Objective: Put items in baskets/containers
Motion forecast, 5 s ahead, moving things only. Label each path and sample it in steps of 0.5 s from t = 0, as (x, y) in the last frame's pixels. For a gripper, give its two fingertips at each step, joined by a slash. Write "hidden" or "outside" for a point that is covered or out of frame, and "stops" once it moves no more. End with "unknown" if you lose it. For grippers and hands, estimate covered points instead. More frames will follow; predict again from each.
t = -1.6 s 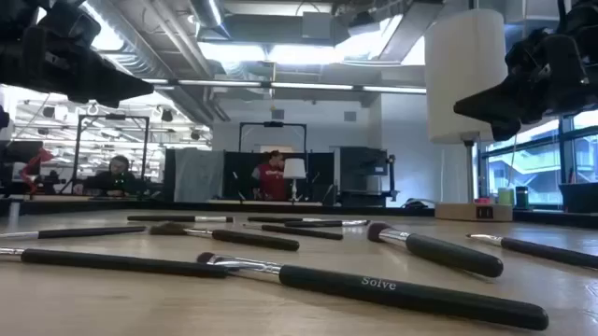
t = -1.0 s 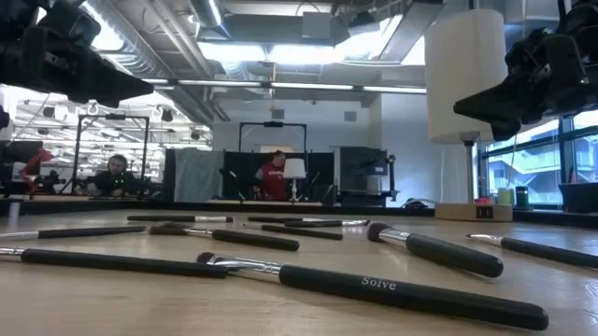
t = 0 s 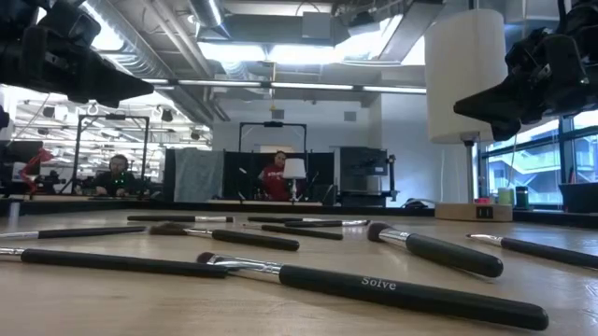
robot's left gripper: (152, 91)/(151, 91) (152, 91)/(151, 91) (152, 91)/(152, 91) (152, 91)/(151, 91) (158, 89)/(158, 89) (160, 89)/(160, 89) (160, 80)/(160, 80) (160, 80)/(160, 80) (151, 81)/(151, 81) (173, 92)/(174, 92) (241, 135)/(241, 136)
robot's right gripper: (455, 110)/(454, 112) (455, 110)/(454, 112) (452, 98)/(451, 101) (449, 81)/(449, 85) (442, 89)/(442, 93) (446, 97)/(447, 100) (428, 104)/(428, 108) (410, 73)/(410, 78) (347, 104)/(349, 105) (375, 79)/(377, 80) (406, 100)/(408, 100)

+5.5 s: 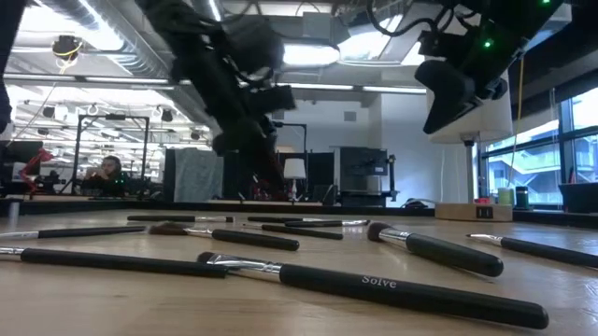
black-handled makeup brush: (291, 219) (291, 219) (291, 219) (305, 203) (333, 136) (326, 110) (339, 88) (341, 82) (341, 83) (358, 86) (433, 80)
robot's left gripper: (287, 188)/(286, 190) (292, 217)/(290, 219) (280, 220)/(280, 220) (303, 199)/(304, 200) (328, 138)/(329, 137) (329, 109)/(329, 107) (340, 88)/(341, 85) (341, 87)/(341, 84) (341, 87)/(341, 85) (338, 106)/(338, 102) (327, 132)/(329, 125)
robot's right gripper: (425, 131)/(428, 131) (421, 127)/(424, 126) (413, 128)/(416, 127) (420, 142)/(423, 141) (382, 139)/(392, 146) (375, 89)/(382, 106) (349, 61)/(355, 80) (339, 69)/(344, 82) (341, 68)/(343, 74) (348, 86)/(350, 89) (424, 56)/(425, 60)

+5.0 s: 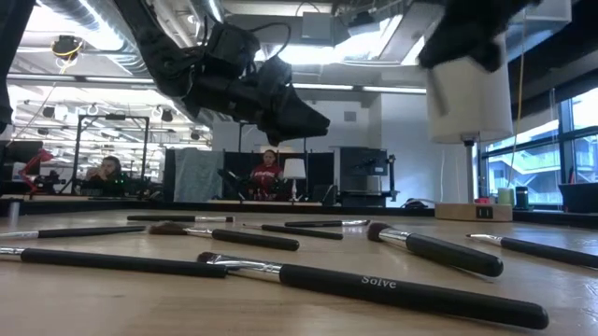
black-handled makeup brush: (433, 80) (558, 58) hidden hidden hidden hidden hidden hidden hidden hidden hidden
robot's left gripper: (327, 132)/(329, 125) (315, 131)/(319, 126) (280, 136)/(285, 136) (270, 149)/(275, 150) (269, 149)/(274, 150) (268, 148)/(274, 149) (274, 146)/(279, 146) (304, 135)/(309, 133) (339, 199)/(345, 201) (346, 200)/(352, 201) (334, 225)/(341, 227)
robot's right gripper: (424, 56)/(425, 60) (548, 55)/(548, 59) outside outside outside outside outside/(539, 8) (444, 74)/(452, 78) (396, 52)/(404, 56) (396, 57)/(403, 61) (398, 58)/(406, 60)

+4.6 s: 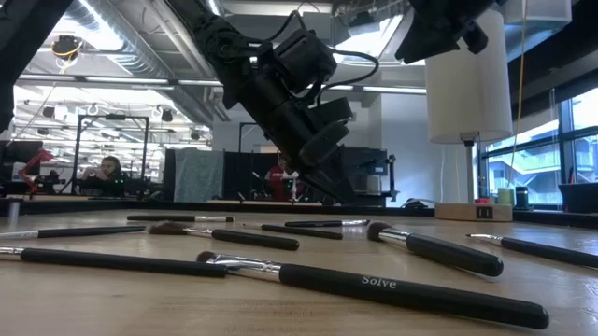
black-handled makeup brush: (327, 223) (324, 222) (315, 206) (305, 150) (311, 97) (324, 86) (336, 76) (337, 71) (338, 69) (339, 67) (352, 97)
robot's left gripper: (345, 200)/(352, 201) (332, 227)/(338, 228) (326, 222)/(327, 223) (314, 132)/(317, 131) (323, 90)/(323, 87) (349, 69)/(349, 66) (350, 64)/(350, 61) (350, 60)/(350, 57) (350, 58)/(350, 55) (352, 57)/(351, 52) (346, 87)/(347, 78)
robot's right gripper: (397, 58)/(404, 62) (397, 59)/(406, 61) (402, 67)/(410, 68) (384, 117)/(391, 121) (374, 69)/(375, 79) (358, 52)/(358, 72) (351, 44)/(351, 65) (350, 48)/(350, 60) (350, 51)/(350, 55) (351, 49)/(350, 51) (361, 75)/(361, 77)

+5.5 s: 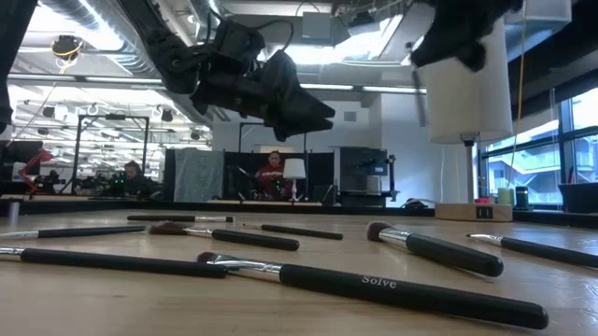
black-handled makeup brush: (416, 85) (566, 68) hidden hidden hidden hidden hidden hidden hidden hidden hidden
robot's left gripper: (332, 125)/(334, 115) (310, 125)/(316, 119) (309, 124)/(314, 120) (308, 125)/(314, 121) (275, 141)/(278, 144) (225, 164)/(227, 165) (214, 190)/(210, 190) (194, 202)/(192, 204) (179, 214)/(177, 218) (211, 182)/(210, 185) (195, 212)/(192, 215)
robot's right gripper: (415, 60)/(416, 62) (566, 65)/(567, 67) outside outside (507, 36)/(508, 40) (423, 73)/(426, 73) (396, 95)/(398, 95) (346, 101)/(347, 103) (346, 73)/(347, 75) (355, 94)/(356, 96) (350, 89)/(351, 91)

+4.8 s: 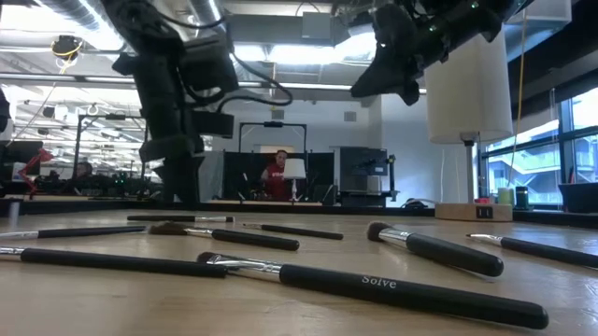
black-handled makeup brush: (180, 218) (192, 210) (221, 189) (283, 134) (279, 131) (281, 127) (283, 123) (285, 119) (373, 96) (529, 58) hidden
robot's left gripper: (197, 207)/(195, 210) (190, 221)/(188, 223) (229, 185)/(229, 185) (286, 135)/(288, 133) (285, 126)/(287, 124) (288, 122)/(289, 120) (293, 110)/(294, 107) (293, 111)/(293, 108) (279, 142)/(280, 141) (273, 156)/(274, 155) (258, 196)/(260, 196)
robot's right gripper: (351, 92)/(352, 94) (349, 88)/(350, 90) (343, 112)/(345, 113) (302, 98)/(303, 102) (299, 114)/(305, 127) (289, 103)/(294, 116) (289, 103)/(292, 110) (291, 104)/(292, 107) (371, 89)/(372, 91) (527, 63)/(528, 65) outside

